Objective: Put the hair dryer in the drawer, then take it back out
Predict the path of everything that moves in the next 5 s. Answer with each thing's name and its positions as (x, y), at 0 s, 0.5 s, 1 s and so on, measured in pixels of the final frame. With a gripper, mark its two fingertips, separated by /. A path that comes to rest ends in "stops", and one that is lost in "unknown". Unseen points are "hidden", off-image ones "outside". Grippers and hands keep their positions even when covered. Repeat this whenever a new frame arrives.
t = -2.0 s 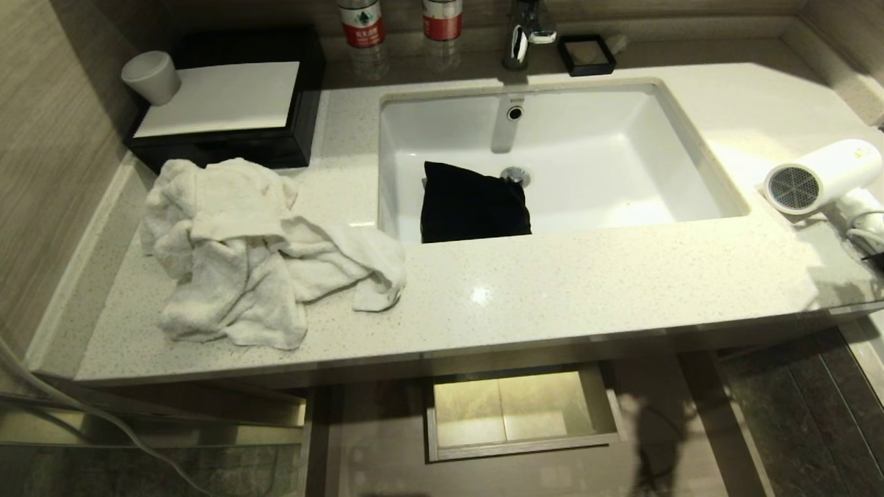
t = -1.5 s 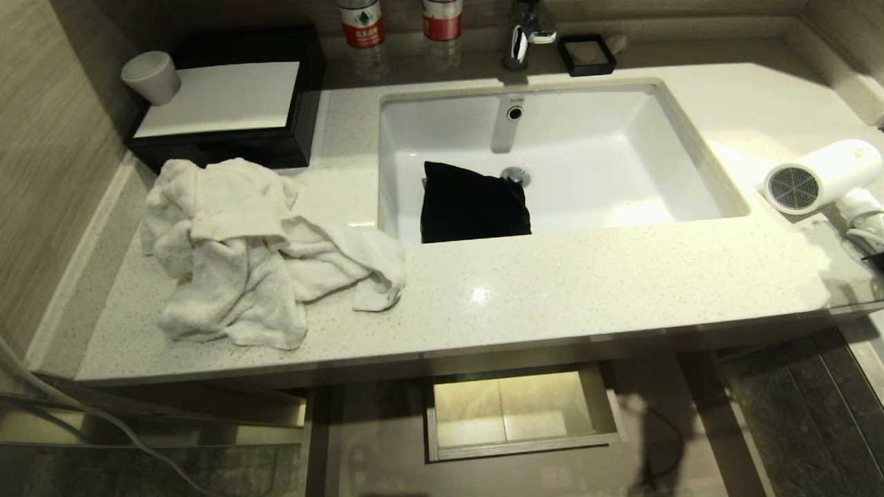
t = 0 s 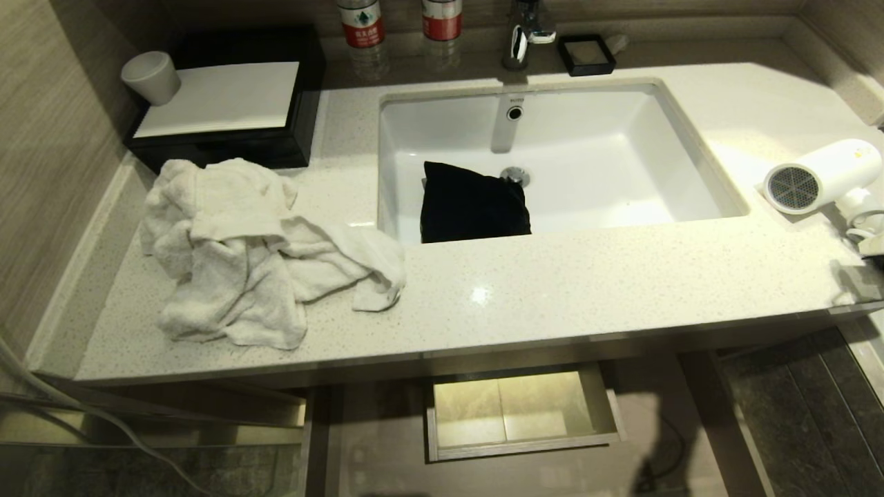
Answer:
white hair dryer: (837, 191) (832, 187) (831, 186) (831, 186) (831, 186) (830, 186) (825, 188) (823, 192) (825, 198) (828, 204) (833, 210)
robot's right gripper: (851, 247)/outside (830, 248)/outside (819, 249)/(883, 248) (819, 253)/(882, 248) (818, 256)/(881, 250) (820, 258)/(874, 251) (833, 259)/(862, 253) (849, 250)/(880, 243) (876, 244)/outside outside outside

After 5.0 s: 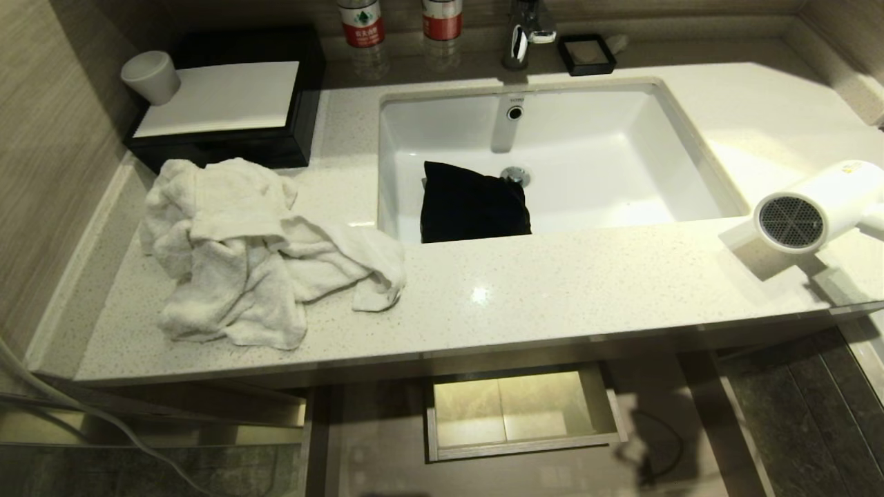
white hair dryer: (833, 210) (834, 212) (834, 216) (834, 228) (837, 242) (840, 253) (840, 256) (840, 260) (840, 265) (839, 272) (836, 281)
wooden vanity drawer: (532, 449) (530, 439) (526, 415) (522, 386) (518, 360) (518, 359) (519, 358) (520, 357) (521, 356) stops

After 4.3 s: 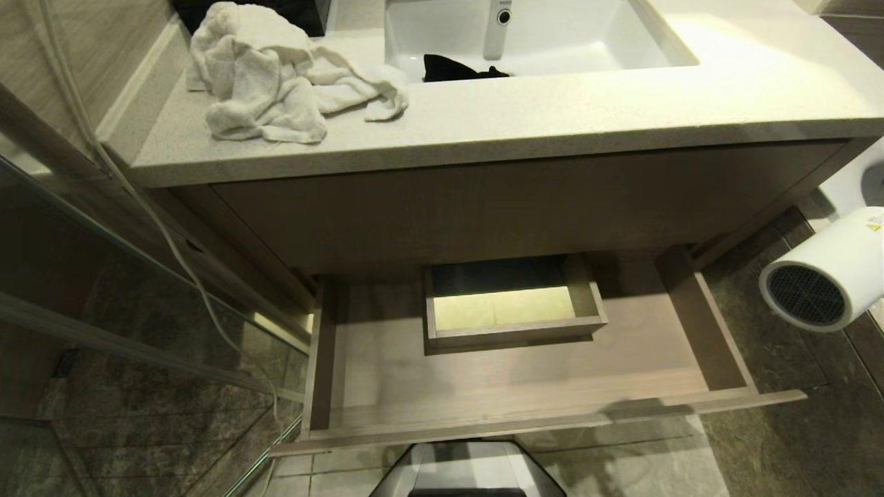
white hair dryer: (840, 269) (837, 278) (834, 286) (830, 296) (804, 325) (763, 335) (737, 321) (743, 316) (759, 312) (761, 303) (744, 301)
robot's right gripper: outside outside outside outside (877, 357)/outside (808, 352)/(836, 345) (779, 341)/(805, 334) (789, 337)/(816, 329) (812, 342)/(843, 331) (815, 335)/(847, 324) (798, 330)/(827, 321)

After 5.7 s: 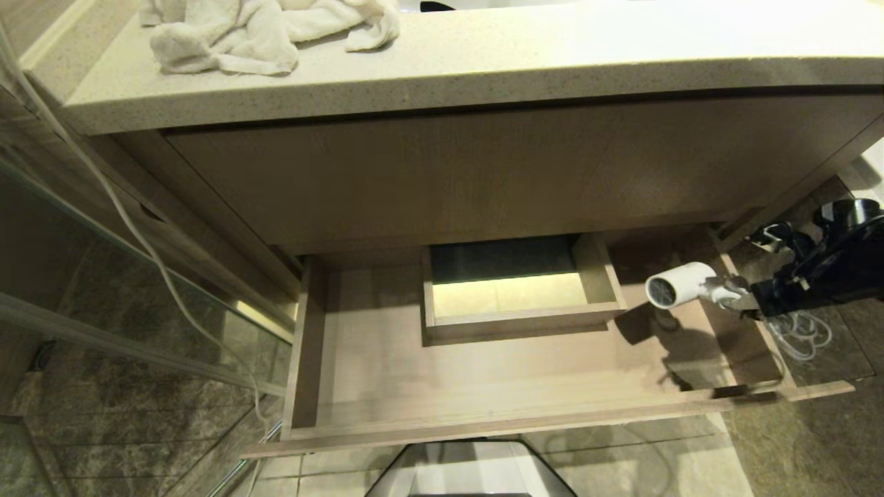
white hair dryer: (696, 289) (657, 280) (650, 278) (646, 279) (645, 282) (645, 283) (645, 283) (645, 283) (645, 283) (642, 277) (634, 255)
wooden vanity drawer: (528, 344) (528, 344) (528, 344) (528, 344) (528, 344) (528, 344) (528, 344) (528, 344) (528, 344) (526, 339) (519, 302)
robot's right gripper: (730, 302)/(752, 295) (680, 292)/(699, 286) (668, 288)/(686, 281) (668, 298)/(686, 291) (665, 300)/(693, 290) (692, 286)/(721, 278) (758, 346)/(760, 345) (783, 441)/(785, 440) (764, 447)/(765, 446) (740, 402)/(741, 402) (731, 333)/(732, 333)

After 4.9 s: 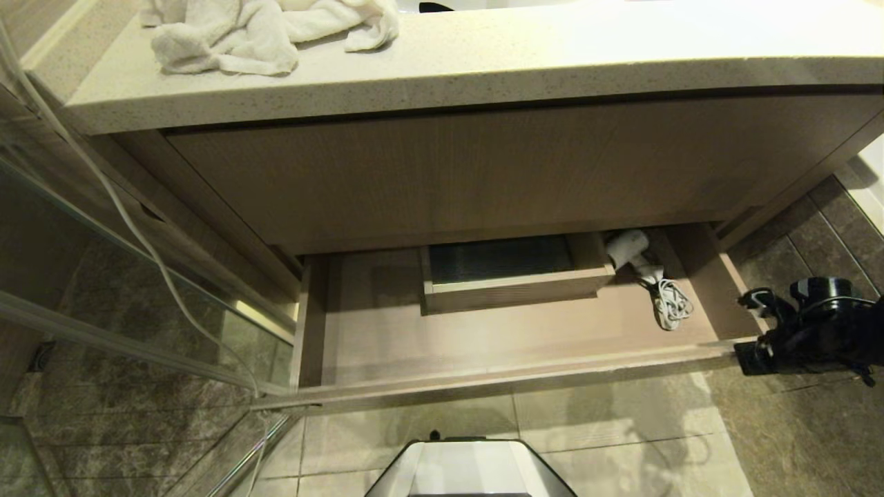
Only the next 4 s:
wooden vanity drawer: (521, 309) (506, 252) stops
robot's right gripper: (731, 351)/(732, 351) (733, 302)/(735, 302) (764, 342)/(766, 342) (827, 381)/(829, 381) (873, 448)/(876, 448) outside outside stops

